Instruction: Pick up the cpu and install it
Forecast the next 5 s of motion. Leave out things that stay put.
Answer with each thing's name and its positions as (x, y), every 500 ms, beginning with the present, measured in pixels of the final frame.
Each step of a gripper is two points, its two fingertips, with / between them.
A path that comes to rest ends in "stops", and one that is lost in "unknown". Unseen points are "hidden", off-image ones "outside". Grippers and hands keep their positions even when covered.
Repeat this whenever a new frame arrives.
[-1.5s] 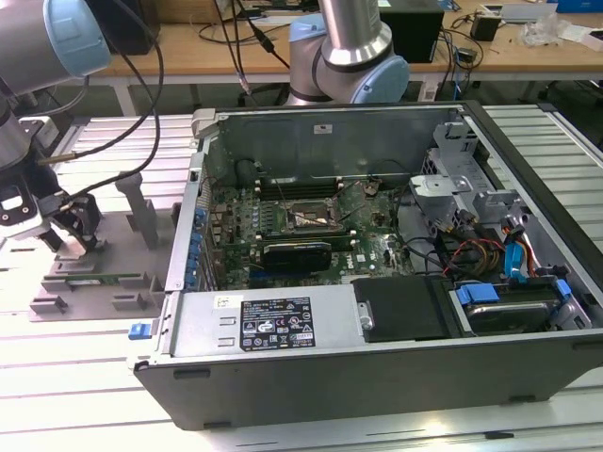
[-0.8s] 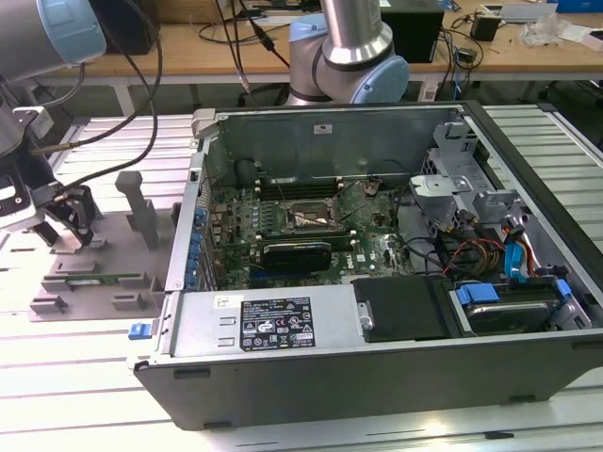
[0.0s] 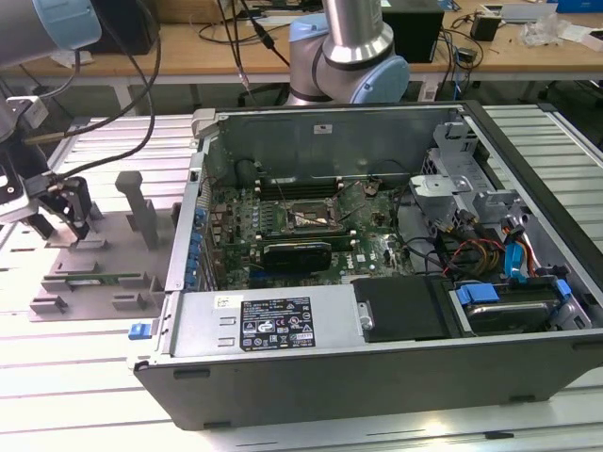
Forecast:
silver square CPU chip: (61, 236) (60, 234) (58, 231) (55, 227) (53, 223) (50, 219) (47, 214) (44, 209) (40, 204) (37, 200) (33, 195)
gripper: (81, 233)/(50, 234) (79, 230)/(48, 231) (77, 227)/(46, 228) (75, 225)/(44, 225) (73, 221)/(42, 221) (71, 217)/(39, 218) (67, 211)/(35, 212) (64, 206)/(31, 207) (61, 201)/(28, 202) (58, 196)/(24, 197) (56, 193)/(22, 194)

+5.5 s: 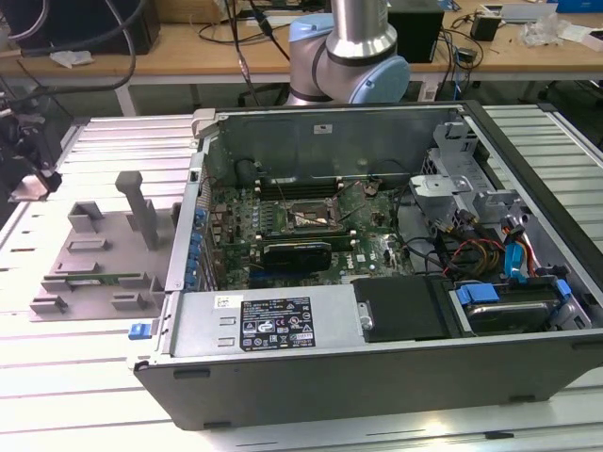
silver square CPU chip: (29, 189) (25, 183) (20, 176) (13, 165) (6, 153) (2, 142) (0, 135) (1, 132) (2, 130) (3, 127) (7, 126)
gripper: (53, 187)/(18, 188) (48, 179)/(13, 180) (45, 174)/(9, 174) (38, 164)/(2, 164) (31, 152)/outside (24, 140)/outside (17, 129)/outside (13, 123)/outside (14, 122)/outside (21, 122)/outside (32, 122)/outside

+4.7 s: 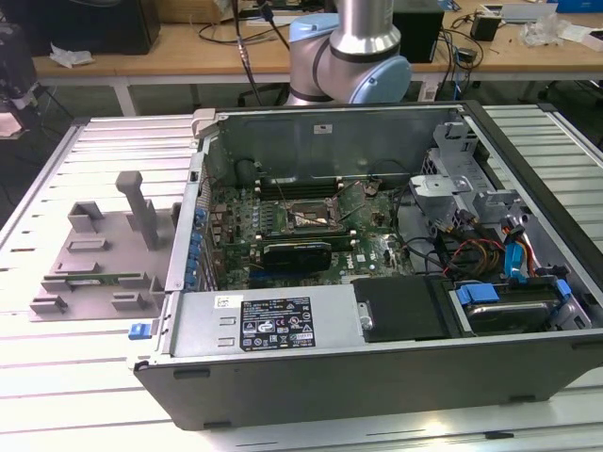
silver square CPU chip: (3, 126) (10, 126) (19, 125) (36, 125) (52, 124) (66, 124) (80, 123) (94, 123) (106, 122) (118, 122) (130, 121)
gripper: (25, 122)/outside (34, 122)/outside (41, 122)/(1, 123) (55, 122)/(15, 123) (74, 122)/(34, 122) (91, 121)/(52, 122) (105, 121)/(65, 122) (117, 121)/(78, 122) (128, 121)/(89, 121) (139, 121)/(100, 121) (154, 120)/(115, 121)

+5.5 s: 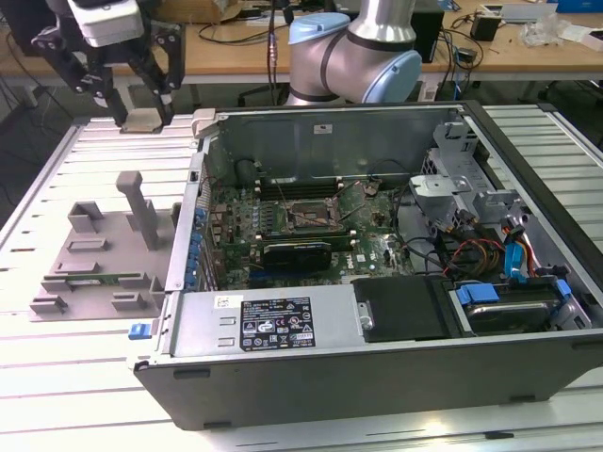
silver square CPU chip: (141, 121) (158, 120) (174, 120) (188, 119) (202, 118) (214, 118) (226, 118) (237, 117) (247, 117) (256, 116) (266, 116)
gripper: (165, 120)/(126, 121) (183, 120)/(143, 121) (197, 120)/(158, 120) (210, 120)/(171, 120) (223, 119)/(184, 120) (235, 119)/(196, 120) (246, 119)/(207, 120) (259, 119)/(220, 120) (268, 119)/(229, 120) (277, 119)/(238, 119) (287, 119)/(248, 119)

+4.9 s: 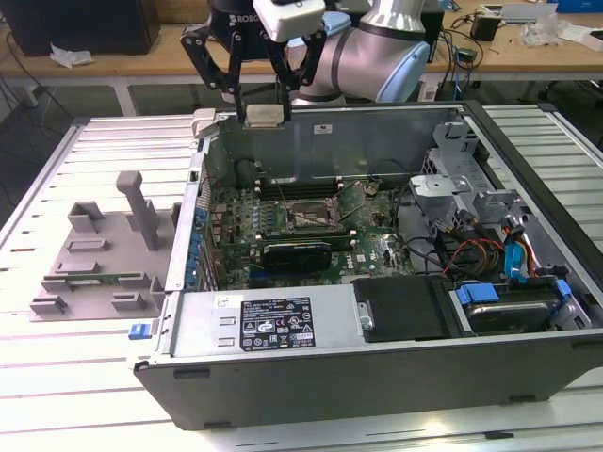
silver square CPU chip: (264, 116) (271, 116) (275, 117) (276, 122) (277, 128) (278, 134) (279, 141) (281, 147) (286, 153) (290, 160) (294, 166)
gripper: (284, 119)/(245, 119) (294, 118)/(255, 119) (297, 118)/(259, 119) (297, 123)/(259, 124) (297, 130)/(260, 130) (298, 137)/(261, 138) (299, 142)/(262, 143) (299, 149)/(263, 150) (300, 156)/(265, 156) (305, 163)/(270, 163) (309, 168)/(276, 169)

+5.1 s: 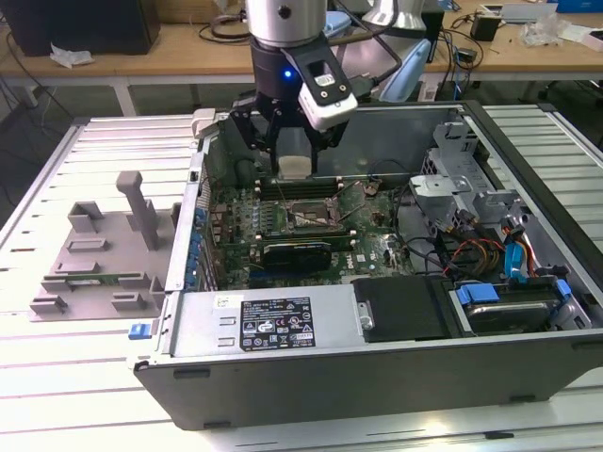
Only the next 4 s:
silver square CPU chip: (295, 168) (304, 171) (308, 174) (311, 178) (314, 184) (314, 187) stops
gripper: (310, 169)/(277, 169) (320, 174)/(287, 174) (325, 177)/(293, 177) (327, 181)/(296, 182) (330, 187)/(300, 188) (329, 190)/(300, 191) stops

